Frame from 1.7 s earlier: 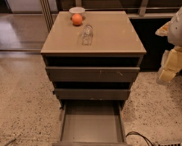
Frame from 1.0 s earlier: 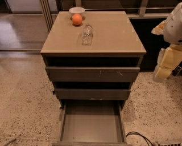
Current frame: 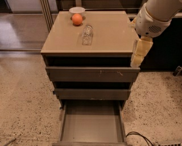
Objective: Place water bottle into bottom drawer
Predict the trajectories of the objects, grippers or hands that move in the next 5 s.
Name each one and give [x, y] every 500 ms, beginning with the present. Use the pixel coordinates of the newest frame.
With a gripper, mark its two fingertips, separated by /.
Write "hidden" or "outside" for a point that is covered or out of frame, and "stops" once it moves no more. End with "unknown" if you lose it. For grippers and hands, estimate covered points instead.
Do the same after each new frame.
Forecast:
robot gripper with yellow fingers: [134, 66]/[130, 26] [127, 59]/[125, 22] [119, 51]/[120, 19] [112, 46]/[116, 16] [107, 43]/[114, 16] [103, 41]/[112, 16] [97, 39]/[110, 17] [90, 38]/[107, 18] [83, 34]/[104, 19] [76, 31]/[100, 21] [68, 32]/[94, 25]

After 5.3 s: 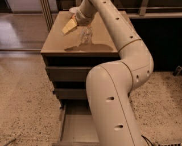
clear plastic water bottle: [86, 34] [86, 34] [84, 34] [82, 34] [82, 34] [82, 34] [81, 34] [81, 34] [80, 34] stops
robot gripper with yellow fingers: [63, 34]/[89, 27] [62, 35]/[89, 28] [63, 36]/[89, 30] [64, 37]/[90, 32] [62, 36]/[88, 33] [61, 36]/[87, 34] [60, 39]/[86, 36] [61, 38]/[86, 36] [63, 40]/[84, 37] [64, 40]/[84, 37] [69, 40]/[82, 37]

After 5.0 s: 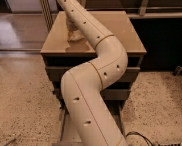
clear plastic water bottle: [79, 33] [79, 33] [78, 33] [79, 32] [80, 31] [83, 24] [82, 22] [87, 15] [95, 11] [97, 21] [95, 27]
robot gripper with yellow fingers: [69, 40]/[82, 37] [69, 40]/[81, 37] [69, 40]/[81, 37] [70, 39]/[82, 36] [72, 37]/[84, 35] [76, 31]/[88, 30] [75, 31]/[87, 29] [82, 25]/[93, 23] [91, 22]/[101, 20] [95, 31]/[105, 28] [94, 37]/[104, 33]

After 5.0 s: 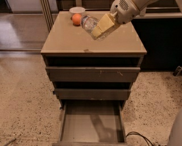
clear plastic water bottle: [95, 27] [98, 30] [104, 48] [106, 64] [103, 68] [101, 75] [100, 89] [101, 94] [102, 97] [100, 99] [98, 102]
robot gripper with yellow fingers: [94, 37]/[104, 33] [98, 42]/[107, 38] [105, 62]/[114, 57] [108, 79]/[116, 73] [107, 82]/[115, 77] [106, 90]/[114, 83] [107, 104]/[113, 97] [105, 110]/[111, 103] [104, 113]/[110, 106] [102, 114]/[108, 108] [98, 117]/[104, 110]

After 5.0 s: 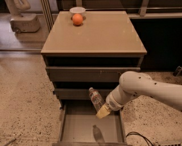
clear plastic water bottle: [98, 102] [95, 112] [96, 114] [96, 120] [95, 126] [94, 130] [92, 128] [90, 128] [88, 128] [88, 126] [89, 124]
robot gripper with yellow fingers: [98, 117]/[104, 110] [96, 128]/[102, 121] [96, 130]/[102, 123] [96, 135]/[102, 128] [96, 140]/[102, 134] [96, 143]/[101, 137] [93, 140]/[98, 135] [90, 139]/[97, 134] [88, 139]/[95, 134] [89, 136]/[95, 132] [89, 134]/[95, 130]

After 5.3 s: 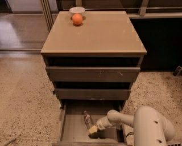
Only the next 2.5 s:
robot gripper with yellow fingers: [89, 132]/[95, 128] [88, 133]/[94, 128] [88, 133]/[94, 128] [88, 133]/[94, 128] [87, 134]/[95, 126] [86, 135]/[96, 125]

